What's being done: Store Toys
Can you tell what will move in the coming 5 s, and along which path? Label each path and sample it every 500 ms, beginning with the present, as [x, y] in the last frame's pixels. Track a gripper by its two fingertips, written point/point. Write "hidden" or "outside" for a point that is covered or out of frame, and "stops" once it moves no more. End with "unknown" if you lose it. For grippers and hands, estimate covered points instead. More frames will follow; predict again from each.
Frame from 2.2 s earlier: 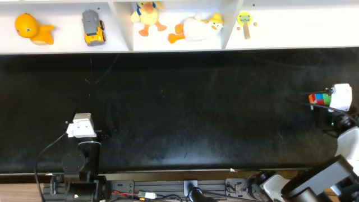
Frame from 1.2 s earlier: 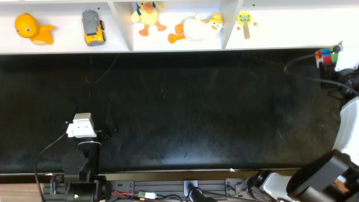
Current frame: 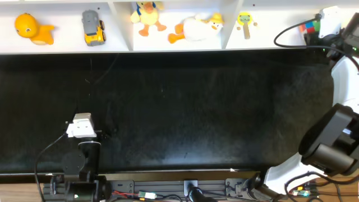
robot's right gripper: [309, 36]/[324, 32] [309, 31]/[324, 28] [306, 30]/[320, 28] [301, 30]/[323, 27] [298, 31]/[328, 27] [295, 37]/[327, 32] [266, 63]/[297, 54] [243, 77]/[273, 63] [237, 98]/[265, 86] [241, 100]/[272, 93] [239, 108]/[268, 102]

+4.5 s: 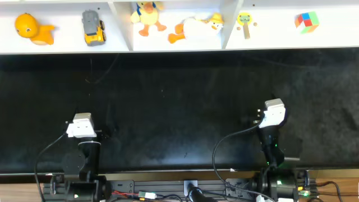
robot's right gripper: [241, 100]/[272, 93] [239, 108]/[268, 102] [238, 107]/[269, 100] [236, 108]/[267, 100] [243, 102]/[276, 95] [237, 105]/[269, 97] [240, 103]/[271, 98] stops

